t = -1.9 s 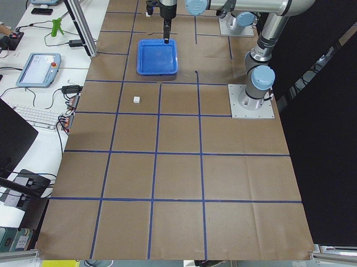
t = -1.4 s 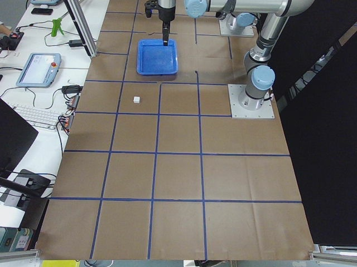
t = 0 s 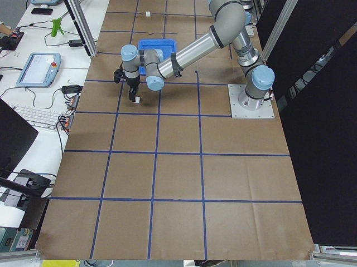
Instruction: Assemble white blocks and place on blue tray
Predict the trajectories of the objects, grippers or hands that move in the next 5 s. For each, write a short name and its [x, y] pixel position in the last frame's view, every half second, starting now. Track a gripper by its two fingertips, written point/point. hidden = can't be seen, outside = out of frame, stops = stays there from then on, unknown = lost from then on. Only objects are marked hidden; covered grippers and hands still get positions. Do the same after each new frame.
small white block: [137, 100] [136, 95] [136, 91] [135, 87] [143, 76] [152, 65] [160, 56] stops
small white block: [148, 14] [148, 14] [148, 14] [148, 14] [148, 14] [148, 14] [148, 14] [147, 10] [147, 7] [146, 4] [150, 13]
right gripper: [133, 102]/[136, 95] [133, 97]/[136, 92] [132, 93]/[136, 88] [132, 88]/[137, 85] [140, 77]/[145, 75] [149, 65]/[154, 65] [156, 55]/[163, 54] [156, 50]/[166, 50] [156, 46]/[169, 45] [156, 41]/[172, 40] [162, 41]/[173, 35]
left gripper: outside outside outside outside outside outside [143, 12]/[154, 12] [143, 9]/[153, 9] [143, 6]/[151, 6] [143, 3]/[150, 3] [147, 12]/[153, 12]

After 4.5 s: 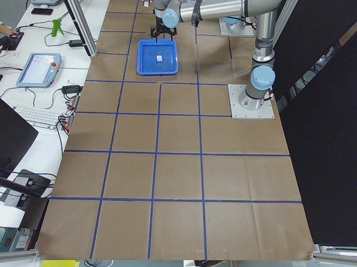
small white block: [146, 4] [150, 13] [152, 24] [152, 43] [156, 51] [158, 54] [159, 55] stops
right gripper: [156, 41]/[172, 40] [162, 41]/[173, 35] [165, 42]/[172, 32] [163, 43]/[166, 36] [162, 44]/[164, 37] stops
left gripper: [143, 3]/[150, 3] [147, 12]/[153, 12] [150, 23]/[156, 23] [150, 42]/[156, 42] [153, 50]/[159, 50] [155, 53]/[161, 53] [156, 54]/[162, 54] stops

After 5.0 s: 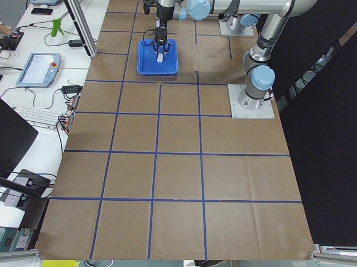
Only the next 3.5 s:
left gripper: [158, 55]/[164, 55] [154, 52]/[165, 53] [151, 50]/[165, 51] outside outside outside outside outside

